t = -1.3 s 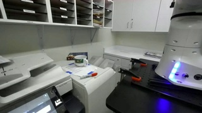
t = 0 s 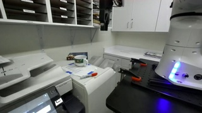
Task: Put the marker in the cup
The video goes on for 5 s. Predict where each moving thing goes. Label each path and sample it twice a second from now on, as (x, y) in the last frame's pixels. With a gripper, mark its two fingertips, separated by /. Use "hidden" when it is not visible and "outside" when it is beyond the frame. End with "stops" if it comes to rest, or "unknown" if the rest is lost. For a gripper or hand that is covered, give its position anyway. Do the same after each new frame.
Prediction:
marker with red cap: (89, 76) (89, 76) (89, 76) (89, 76) (89, 76) (89, 76) (88, 77) (85, 69) (83, 61) (80, 55) (78, 53)
gripper: (105, 31)/(102, 31) (101, 40)/(100, 42) (100, 47)/(100, 49) (90, 63)/(93, 67) (85, 71)/(89, 75) (83, 75)/(84, 78) (81, 78)/(82, 79) (77, 70)/(78, 71) (77, 59)/(76, 60) (74, 53)/(73, 53) (70, 50)/(70, 50)

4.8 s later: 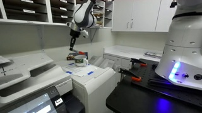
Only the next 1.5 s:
marker with red cap: (78, 52) (78, 54) (78, 56) (79, 58)
gripper: (71, 49)/(71, 50) (70, 52)/(70, 53) (72, 54)/(72, 56) (75, 50)/(74, 53)

